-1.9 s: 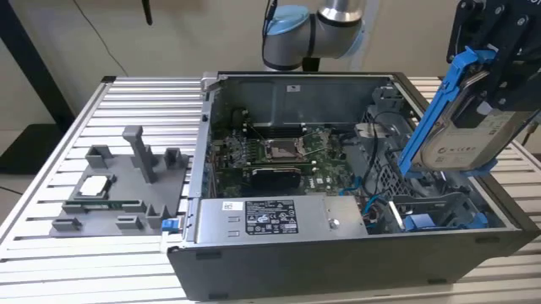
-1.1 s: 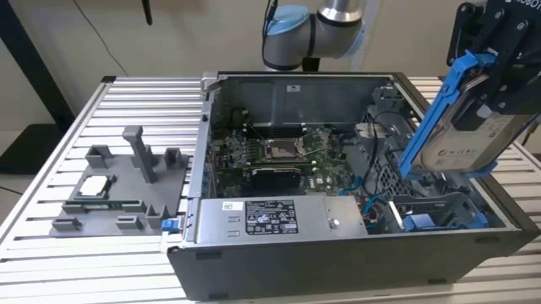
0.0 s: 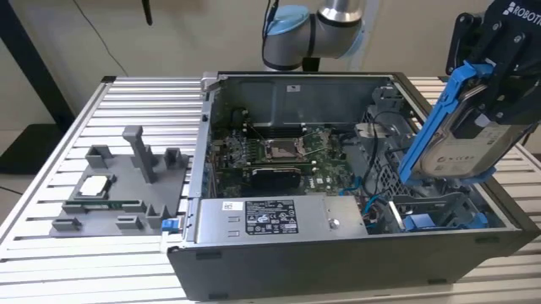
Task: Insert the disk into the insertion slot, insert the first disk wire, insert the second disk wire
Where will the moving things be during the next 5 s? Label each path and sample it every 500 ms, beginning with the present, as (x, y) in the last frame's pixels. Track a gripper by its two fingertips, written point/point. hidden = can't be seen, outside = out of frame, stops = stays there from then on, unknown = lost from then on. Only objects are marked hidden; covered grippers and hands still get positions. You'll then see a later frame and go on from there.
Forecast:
hard disk in blue caddy: (473, 130) (471, 134) (470, 137) (468, 141) (467, 143) (466, 145) (465, 148) (463, 150) stops
gripper: (450, 123)/(462, 136) (449, 125)/(461, 139) (447, 128)/(459, 142) (446, 131)/(458, 145) (444, 134)/(456, 148) (443, 138)/(455, 152) (442, 140)/(454, 154) (442, 141)/(453, 155) stops

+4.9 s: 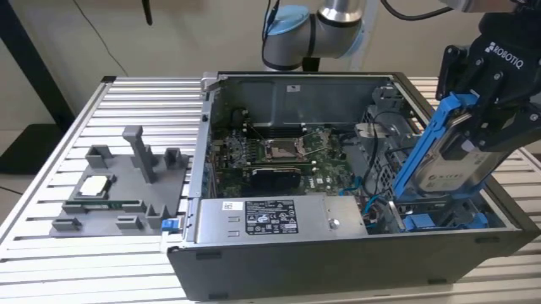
hard disk in blue caddy: (462, 153) (461, 157) (460, 161) (459, 166) (458, 170) (456, 172) (455, 175) (453, 179) (451, 183) stops
gripper: (440, 144)/(451, 158) (439, 148)/(450, 162) (439, 152)/(450, 166) (441, 158)/(452, 172) (441, 162)/(452, 176) (440, 163)/(451, 178) (440, 165)/(450, 179) (437, 169)/(447, 184) (434, 174)/(444, 188) stops

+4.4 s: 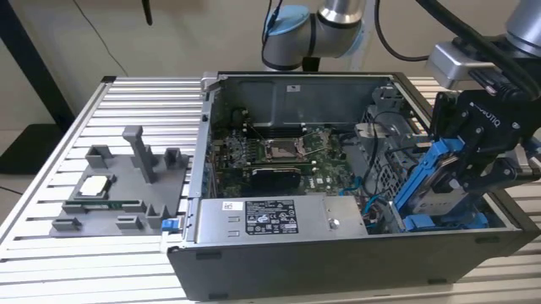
hard disk in blue caddy: (450, 186) (450, 186) (450, 186) (450, 186) (450, 186) (443, 196) (425, 218) (422, 223) stops

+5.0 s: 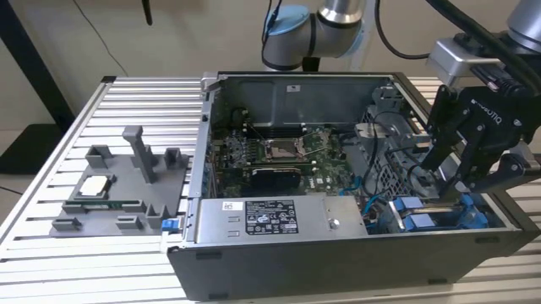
gripper: (431, 167)/(449, 193) (431, 161)/(448, 188) (429, 157)/(447, 182) (427, 152)/(444, 176) (424, 147)/(440, 171) (422, 144)/(438, 167) (421, 141)/(437, 165) stops

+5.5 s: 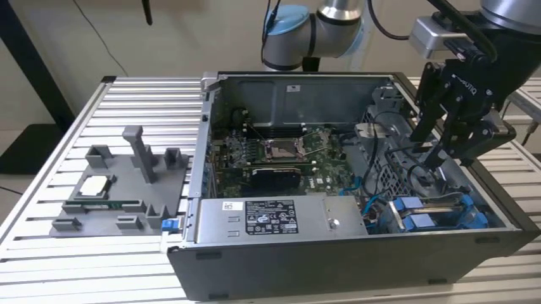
gripper: (417, 141)/(432, 164) (416, 141)/(431, 164) (416, 141)/(431, 164) (416, 141)/(431, 164) (417, 144)/(429, 162) (417, 144)/(428, 162) (418, 147)/(427, 160) (421, 151)/(424, 156) stops

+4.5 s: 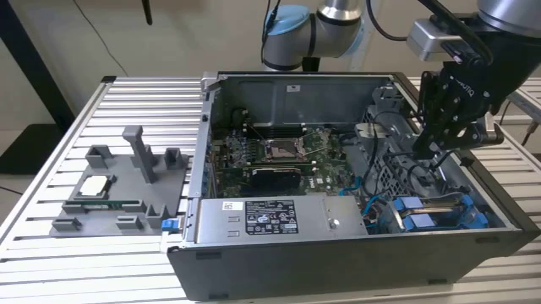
gripper: (421, 151)/(424, 156) (420, 152)/(423, 157) (420, 152)/(423, 157) (420, 153)/(423, 158) (420, 157)/(423, 162) (420, 161)/(423, 166) (420, 164)/(423, 170) (423, 169)/(426, 174) (427, 174)/(430, 179) (433, 180)/(437, 186) (437, 185)/(441, 191)

